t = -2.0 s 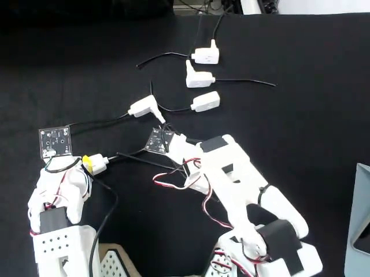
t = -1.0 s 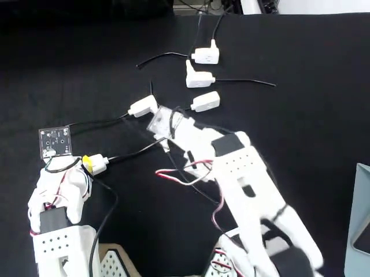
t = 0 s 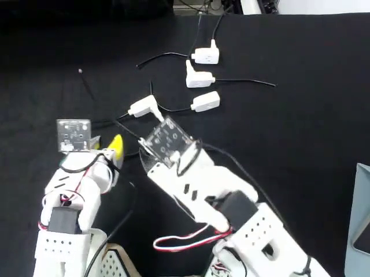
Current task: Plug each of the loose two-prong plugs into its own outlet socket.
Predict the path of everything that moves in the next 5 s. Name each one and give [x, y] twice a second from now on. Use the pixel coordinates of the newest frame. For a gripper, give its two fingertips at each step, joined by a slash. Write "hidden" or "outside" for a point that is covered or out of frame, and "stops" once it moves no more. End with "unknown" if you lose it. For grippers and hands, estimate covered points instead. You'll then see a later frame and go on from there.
white outlet socket with black cord: hidden hidden hidden hidden [95, 164] [95, 164] [95, 164] hidden hidden [137, 168] [135, 170]
white two-prong plug with black cord: [148, 147] [150, 153] hidden hidden [167, 153] [167, 154] [168, 154] [168, 154] [168, 154] [168, 154] [165, 162]
left gripper: [119, 134]/[100, 137] [128, 130]/[108, 130] [149, 141]/[132, 137] [131, 137]/[112, 135] [101, 145]/[83, 143] [102, 169]/[90, 154] [99, 174]/[96, 154] [105, 170]/[101, 152] [114, 167]/[109, 150] [148, 184]/[132, 160] [120, 155]/[99, 144]
right gripper: [142, 151]/[150, 143] [143, 156]/[152, 148] [149, 157]/[157, 148] [154, 155]/[164, 148] [159, 151]/[171, 147] [159, 151]/[171, 147] [160, 152]/[172, 148] [160, 152]/[172, 148] [160, 152]/[172, 148] [160, 152]/[172, 148] [156, 162]/[168, 156]

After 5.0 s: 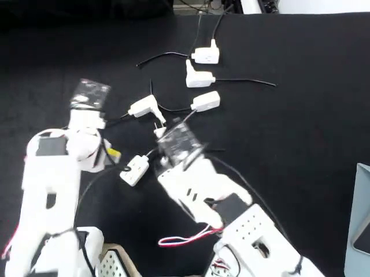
white two-prong plug with black cord: [165, 162] [141, 166] [129, 165] [127, 165] [127, 171] [132, 168] hidden [131, 168] [130, 170] hidden hidden
left gripper: [120, 155]/[99, 144] [93, 148]/[63, 145] [83, 147]/[51, 145] [90, 146]/[57, 144] [118, 145]/[83, 142] [123, 147]/[85, 143] [118, 149]/[78, 150] [93, 139]/[50, 150] [86, 139]/[43, 152] stops
right gripper: [156, 162]/[168, 156] [135, 169]/[145, 162] [123, 169]/[133, 162] [120, 169]/[131, 161] [120, 173]/[131, 165] [125, 171]/[136, 164] [125, 171]/[136, 164] [124, 171]/[135, 164] [124, 173]/[135, 165] [125, 174]/[135, 167] [127, 176]/[137, 168]

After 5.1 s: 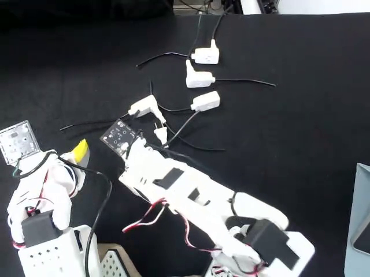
white outlet socket with black cord: hidden hidden hidden [142, 168] [142, 168] [142, 168] [142, 168] [138, 158] [134, 147] [140, 152] [150, 158]
white two-prong plug with black cord: hidden hidden hidden [134, 173] [134, 173] [134, 173] [134, 173] hidden hidden hidden [144, 174]
left gripper: [85, 139]/[42, 152] [85, 139]/[42, 152] [86, 141]/[43, 153] [87, 141]/[45, 153] [100, 148]/[58, 153] [128, 173]/[94, 165] [148, 180]/[123, 165] [140, 170]/[126, 152] [124, 158]/[121, 141] [129, 156]/[116, 143] [145, 158]/[122, 146]
right gripper: [127, 176]/[137, 168] [126, 175]/[136, 168] [132, 177]/[142, 169] [131, 178]/[143, 167] [137, 177]/[152, 160] [171, 168]/[188, 156] [194, 153]/[213, 146] [220, 139]/[241, 136] [242, 128]/[265, 128] [241, 127]/[263, 127] [239, 126]/[261, 126]

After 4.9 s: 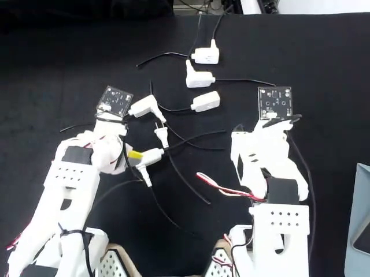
white outlet socket with black cord: [150, 158] [150, 158] [146, 143] hidden [124, 94] [123, 98] [122, 102] stops
white two-prong plug with black cord: [144, 174] [144, 174] [139, 161] [129, 143] [121, 113] [120, 116] [120, 118] stops
left gripper: [142, 156]/[119, 145] [154, 164]/[137, 148] [148, 152]/[143, 136] [138, 133]/[130, 117] [128, 107]/[122, 88] [126, 111]/[112, 96] [125, 115]/[101, 104] [116, 118]/[87, 113] [103, 120]/[71, 123] [97, 122]/[65, 127] [97, 122]/[65, 127]
right gripper: [239, 126]/[261, 126] [239, 126]/[261, 126] [239, 126]/[261, 126] [239, 126]/[261, 126] [232, 129]/[254, 128] [216, 135]/[238, 132] [200, 142]/[221, 136] [182, 143]/[201, 136] [163, 141]/[180, 134] [156, 139]/[170, 133] [157, 124]/[170, 119]

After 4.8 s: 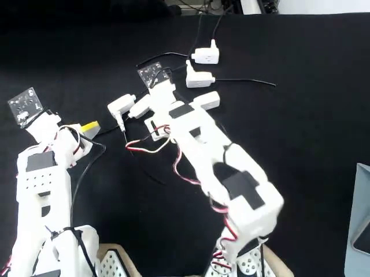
white two-prong plug with black cord: hidden [168, 92] [177, 104] [202, 128] [205, 140] [207, 148] [214, 164] stops
right gripper: [157, 138]/[168, 133] [158, 103]/[173, 98] [167, 105]/[182, 100] [198, 121]/[209, 124] [202, 131]/[212, 136] [204, 137]/[216, 143] [205, 144]/[223, 152] [212, 157]/[223, 152] [218, 169]/[224, 152] [216, 172]/[216, 152] [213, 170]/[210, 153]

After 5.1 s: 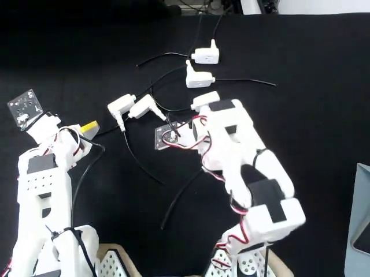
white two-prong plug with black cord: [213, 162] [212, 162] hidden hidden hidden hidden hidden hidden hidden [188, 127] [175, 129]
left gripper: [97, 122]/[65, 128] [97, 122]/[65, 128] [97, 122]/[65, 128] [97, 122]/[65, 128] [97, 122]/[65, 128] [97, 122]/[65, 128] [97, 122]/[65, 128] [97, 122]/[65, 128] [97, 122]/[65, 128] [98, 124]/[66, 128] [108, 118]/[69, 119]
right gripper: [212, 170]/[209, 153] [213, 166]/[208, 157] [207, 160]/[204, 151] [200, 154]/[201, 145] [195, 156]/[197, 147] [197, 159]/[199, 150] [200, 167]/[203, 158] [201, 165]/[203, 156] [198, 156]/[202, 147] [184, 137]/[196, 130] [166, 133]/[181, 129]

